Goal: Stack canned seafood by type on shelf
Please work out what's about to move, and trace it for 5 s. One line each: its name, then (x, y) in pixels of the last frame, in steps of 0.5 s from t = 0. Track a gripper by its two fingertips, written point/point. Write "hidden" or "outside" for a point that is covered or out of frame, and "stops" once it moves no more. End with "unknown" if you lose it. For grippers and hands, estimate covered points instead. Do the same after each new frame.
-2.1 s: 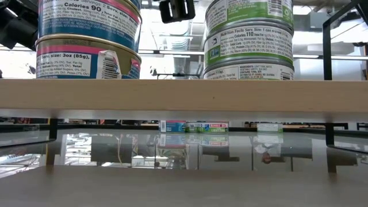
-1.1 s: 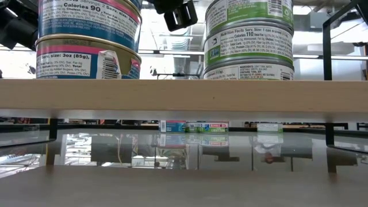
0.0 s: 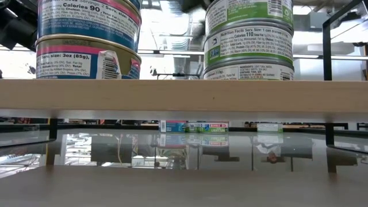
green-label tuna can: (214, 126) (214, 126) (214, 126) (220, 126) (241, 127) (260, 127) (267, 128) (267, 128) (275, 126) (289, 122) (286, 121)
right gripper: (185, 10)/(202, 6) (211, 55)/(227, 56) (225, 103)/(239, 109) (233, 114)/(243, 114) (252, 116)/(266, 112) (273, 110)/(285, 107) (282, 108)/(297, 105) (278, 109)/(296, 108) (283, 112)/(299, 117) (296, 117)/(307, 131) (293, 110)/(305, 118)

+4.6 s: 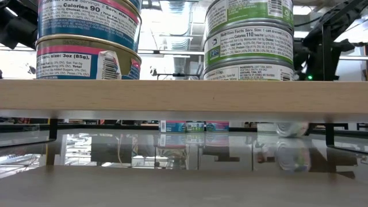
green-label tuna can: (292, 121) (284, 121) (277, 120) (267, 120) (267, 120) (273, 120) (276, 120) (270, 120) (270, 118) hidden hidden
right gripper: (299, 118)/(308, 133) (291, 108)/(304, 114) (283, 98)/(299, 94) (261, 77)/(280, 72) (250, 86)/(273, 83) (250, 92)/(277, 89) (251, 95)/(283, 93) (252, 108)/(285, 106) (253, 116)/(285, 115) (227, 75)/(259, 75) (216, 32)/(253, 32)

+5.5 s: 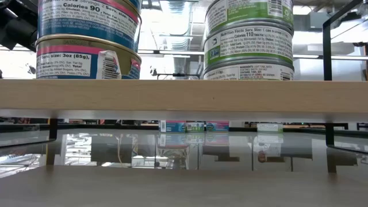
left gripper: outside outside outside outside outside outside outside (118, 72)/(132, 69) (168, 102)/(178, 101) (160, 107)/(169, 108) (154, 111)/(162, 110)
right gripper: (213, 9)/(253, 9) (204, 3)/(244, 3) outside outside outside (276, 78)/(295, 82) (273, 97)/(289, 94) (267, 81)/(283, 81) (267, 72)/(283, 73) (258, 62)/(274, 65) (255, 58)/(270, 62)

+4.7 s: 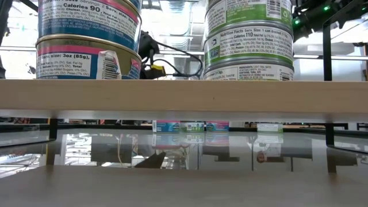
blue and pink salmon can: (166, 125) (166, 125) (166, 125) (167, 125) (162, 125) (156, 120) stops
left gripper: (156, 109)/(166, 110) (152, 113)/(160, 109) (151, 113)/(159, 110) (149, 114)/(158, 112) (147, 113)/(156, 112) (138, 114)/(146, 112) (128, 104)/(138, 104) (126, 93)/(138, 94) (138, 96)/(152, 96) (148, 103)/(159, 101) (152, 105)/(168, 100)

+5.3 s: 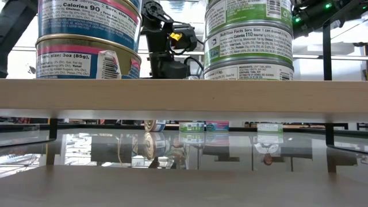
left gripper: (156, 106)/(174, 102) (149, 114)/(171, 112) (145, 118)/(168, 117) (143, 104)/(164, 104) (122, 73)/(146, 73) (89, 37)/(118, 37) outside outside outside outside outside

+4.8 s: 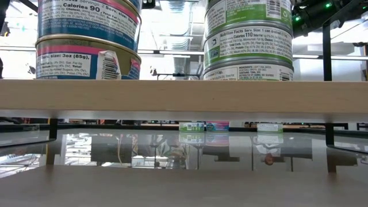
left gripper: outside outside outside outside outside (175, 65)/(173, 41) (191, 73)/(198, 70) (194, 75)/(201, 72) (179, 83)/(186, 79) (148, 75)/(156, 68) (118, 55)/(129, 52)
right gripper: (254, 52)/(270, 56) (254, 52)/(270, 56) (254, 52)/(270, 56) (254, 52)/(270, 56) (254, 52)/(270, 56) (254, 52)/(270, 56) (254, 52)/(270, 56) (254, 54)/(270, 58) (250, 64)/(265, 67) (219, 85)/(233, 87) (193, 103)/(206, 103)

